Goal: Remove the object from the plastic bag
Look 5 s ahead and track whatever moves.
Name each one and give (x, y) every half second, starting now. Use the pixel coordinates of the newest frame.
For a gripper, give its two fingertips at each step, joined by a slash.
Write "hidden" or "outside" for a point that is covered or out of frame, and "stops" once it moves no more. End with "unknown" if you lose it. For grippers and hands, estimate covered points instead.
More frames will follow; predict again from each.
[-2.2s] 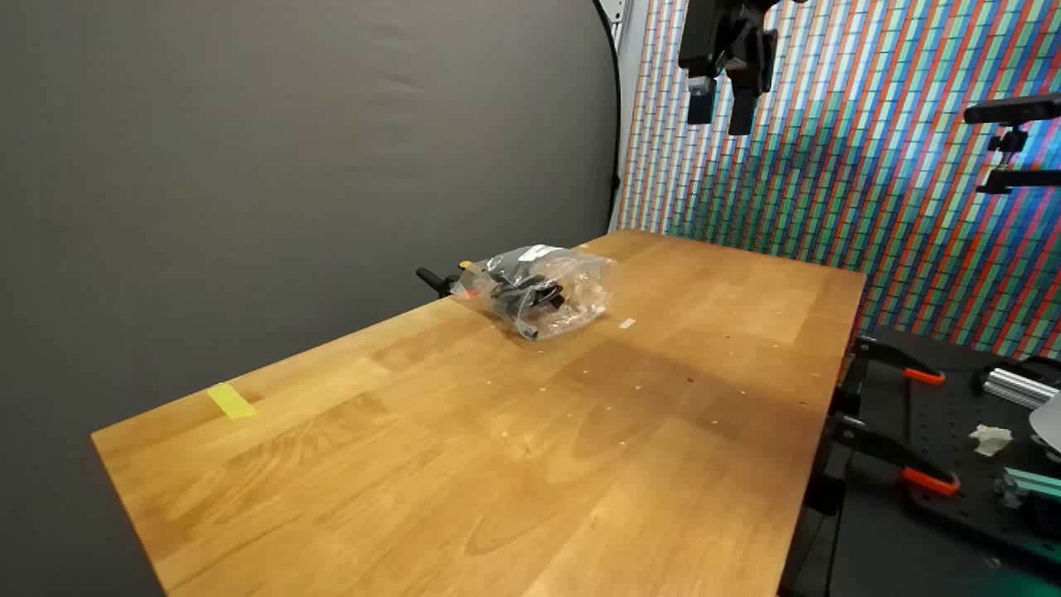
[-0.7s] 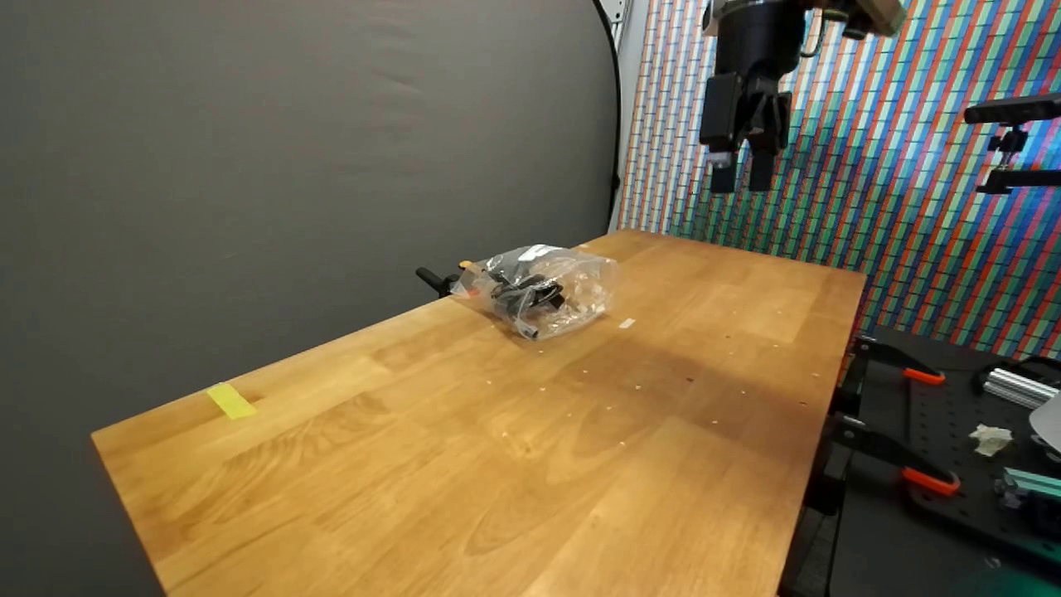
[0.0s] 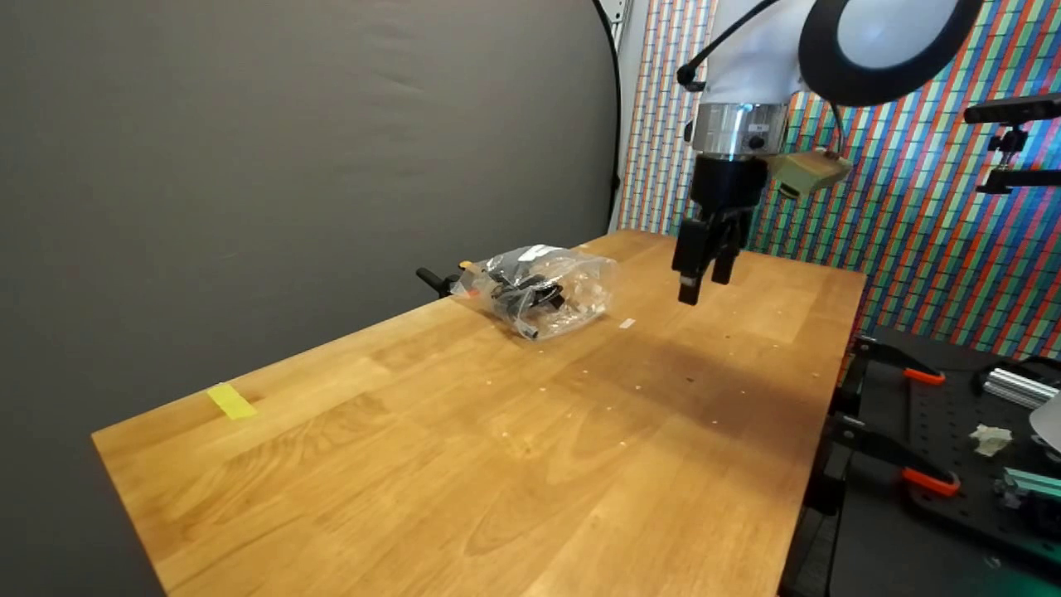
gripper: (717, 282)/(688, 302) (673, 296)/(639, 306) (620, 293)/(580, 294) (597, 300)/(556, 298) (582, 302)/(542, 300) (574, 298)/(534, 293) (563, 296)/(525, 286) (548, 299)/(530, 293) (544, 298)/(535, 295) (545, 299)/(537, 297) (572, 302)/(565, 301)

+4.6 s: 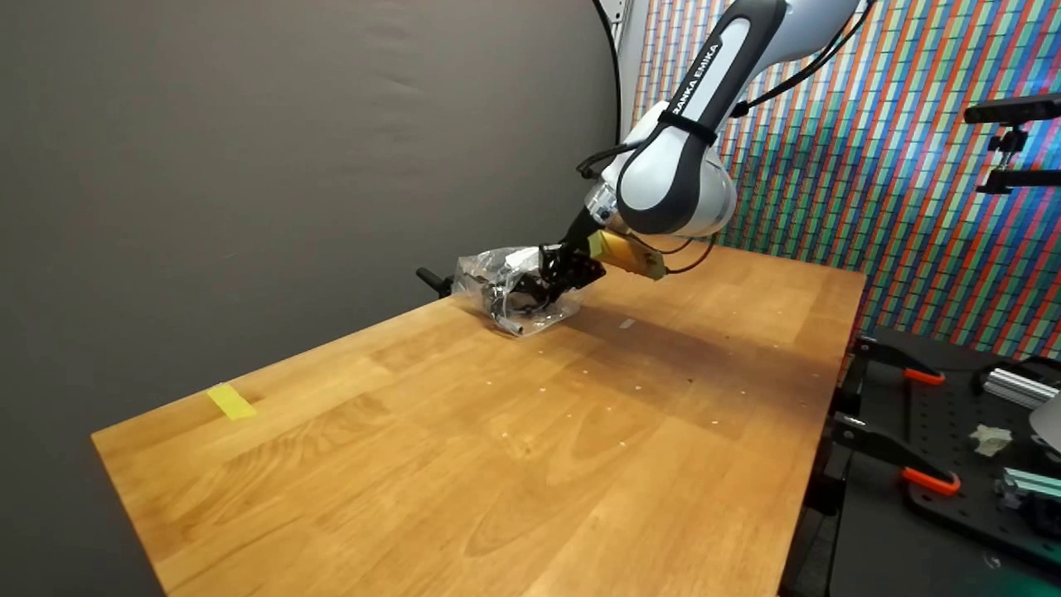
black cable harness: (524, 297) (553, 304) (587, 318) (619, 312) (700, 275) (751, 266) (663, 284) (570, 304) (554, 323) (585, 312) (623, 299)
clear plastic bag: (517, 290) (535, 295) (545, 294) (555, 290) (564, 292) (565, 300) (564, 300) (564, 300) (563, 301) (560, 297) (558, 286)
gripper: (548, 299)/(540, 297) (581, 302)/(573, 301) (620, 296)/(612, 295) (665, 270)/(658, 270) (719, 217)/(711, 217) (769, 188)/(760, 188) (728, 165)/(721, 165) (597, 231)/(590, 232) (606, 299)/(600, 301) (632, 294)/(626, 296) (692, 273)/(686, 274)

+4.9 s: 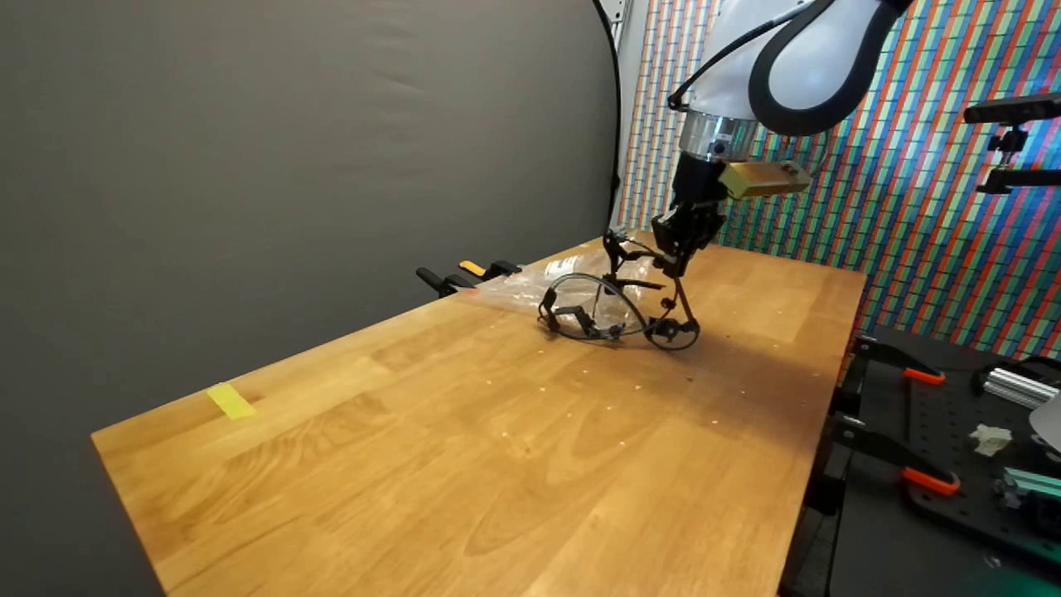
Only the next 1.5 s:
black cable harness: (620, 298) (630, 302) (640, 306) (647, 308)
gripper: (674, 275)/(668, 276) (728, 273)/(714, 275) (750, 261)/(710, 265) (764, 228)/(712, 231)

